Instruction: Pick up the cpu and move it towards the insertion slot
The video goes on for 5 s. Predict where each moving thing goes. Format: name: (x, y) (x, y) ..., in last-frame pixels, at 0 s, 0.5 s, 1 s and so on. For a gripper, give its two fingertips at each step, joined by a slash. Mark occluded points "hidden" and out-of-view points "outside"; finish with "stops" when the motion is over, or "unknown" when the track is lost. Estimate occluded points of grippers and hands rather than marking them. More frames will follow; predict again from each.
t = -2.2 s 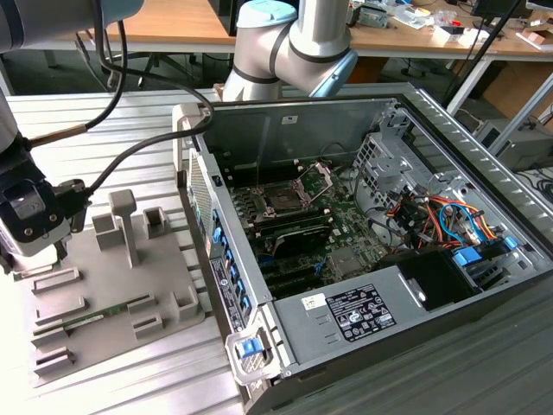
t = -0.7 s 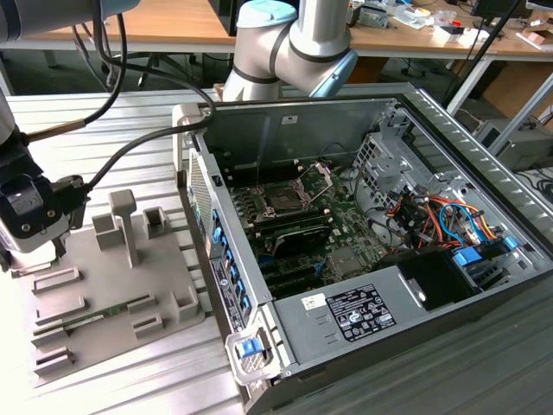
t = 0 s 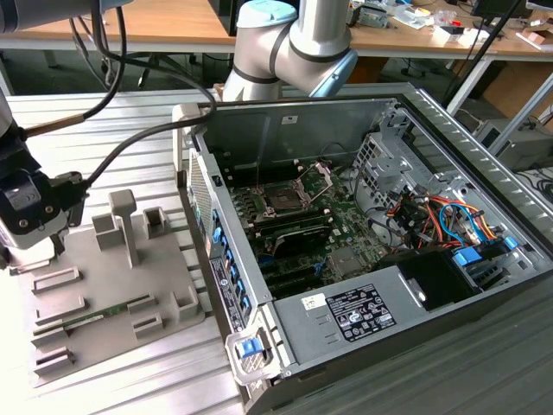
square silver CPU: (30, 253) (29, 252) (28, 250) (27, 248) (26, 247) (25, 245) (24, 243) (23, 242) (22, 240) stops
gripper: (56, 246)/(8, 259) (55, 244)/(7, 257) (53, 242)/(6, 255) (53, 240)/(4, 253) (52, 239)/(3, 251) (51, 236)/(1, 249) (49, 234)/outside (48, 232)/outside (47, 230)/outside (46, 228)/outside (45, 227)/outside

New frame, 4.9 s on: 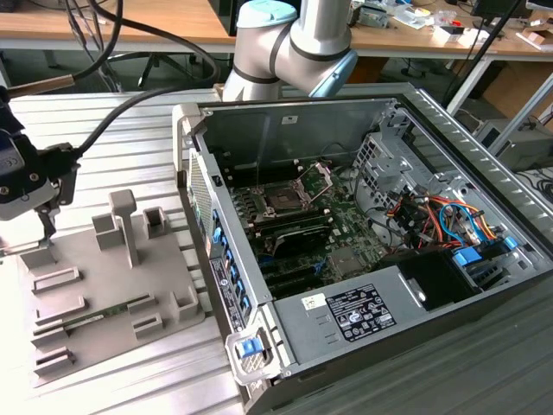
square silver CPU: (20, 237) (19, 235) (18, 232) (16, 229) (15, 225) (13, 220) (10, 215) (7, 207) (4, 200) (6, 198) (10, 198)
gripper: (46, 227)/outside (45, 225)/outside (44, 223)/outside (42, 221)/outside (40, 217)/outside (39, 214)/outside (35, 207)/outside (28, 193)/outside (30, 193)/outside (33, 192)/outside (38, 192)/outside

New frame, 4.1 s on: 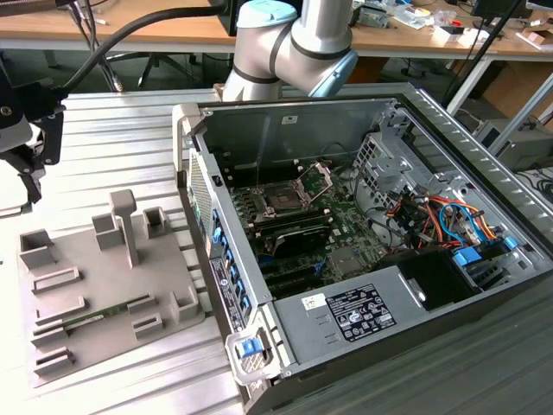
square silver CPU: (3, 198) (7, 198) (10, 198) (14, 197) (17, 197) (20, 197) (23, 196) (26, 195) (28, 195) (31, 195) (34, 194)
gripper: (30, 193)/outside (34, 192)/outside (39, 192)/outside (42, 191)/outside (44, 191)/outside (48, 190)/outside (51, 190)/outside (54, 190)/outside (55, 189)/outside (57, 189)/(0, 201) (60, 189)/(5, 200)

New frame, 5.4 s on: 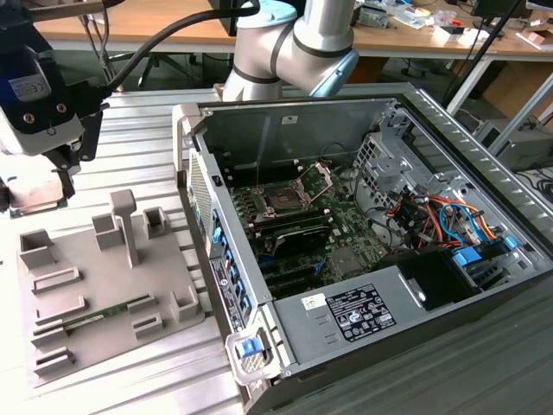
square silver CPU: (37, 194) (40, 193) (44, 193) (48, 192) (53, 191) (58, 190) (64, 189) (69, 189) (74, 188) (82, 187) (87, 186)
gripper: (64, 188)/(9, 200) (68, 188)/(13, 199) (71, 187)/(16, 199) (74, 187)/(20, 198) (80, 186)/(26, 198) (85, 186)/(32, 197) (90, 185)/(38, 196) (95, 184)/(43, 195) (100, 184)/(49, 195) (106, 183)/(55, 194) (111, 182)/(61, 193)

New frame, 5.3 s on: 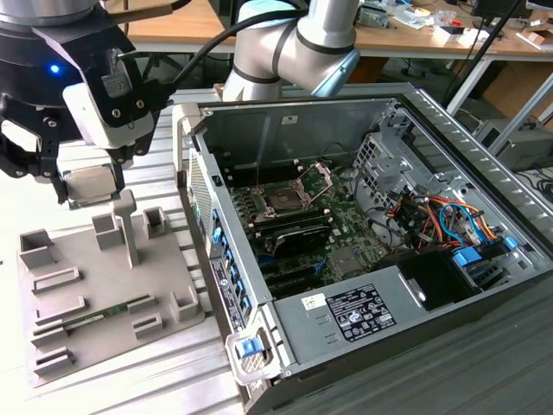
square silver CPU: (91, 185) (96, 185) (103, 183) (111, 182) (126, 180) (141, 178) (156, 176) (171, 174) (189, 172) (200, 170) (210, 169)
gripper: (115, 182)/(65, 192) (118, 181)/(69, 191) (124, 180)/(76, 190) (134, 179)/(87, 189) (145, 177)/(99, 187) (159, 176)/(114, 185) (176, 173)/(133, 183) (193, 171)/(152, 180) (206, 170)/(166, 179) (216, 169)/(177, 177) (226, 167)/(188, 176)

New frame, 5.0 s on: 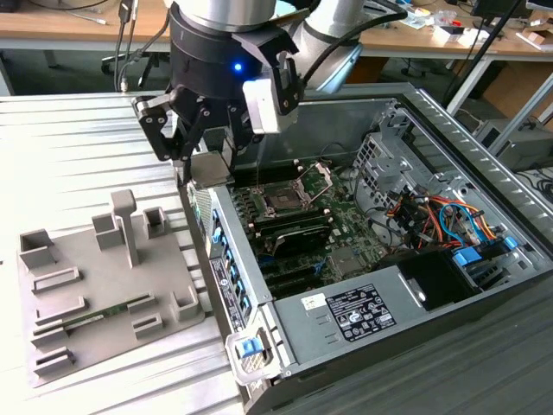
square silver CPU: (210, 169) (221, 167) (231, 166) (242, 166) (256, 164) (269, 164) (281, 164) (293, 164) (305, 163) (315, 164) (324, 164)
gripper: (226, 167)/(188, 176) (236, 166)/(199, 174) (245, 165)/(209, 173) (256, 164)/(221, 171) (267, 162)/(233, 170) (283, 161)/(251, 168) (295, 161)/(263, 168) (306, 161)/(276, 168) (314, 162)/(285, 169) (321, 163)/(292, 170) (330, 164)/(302, 170)

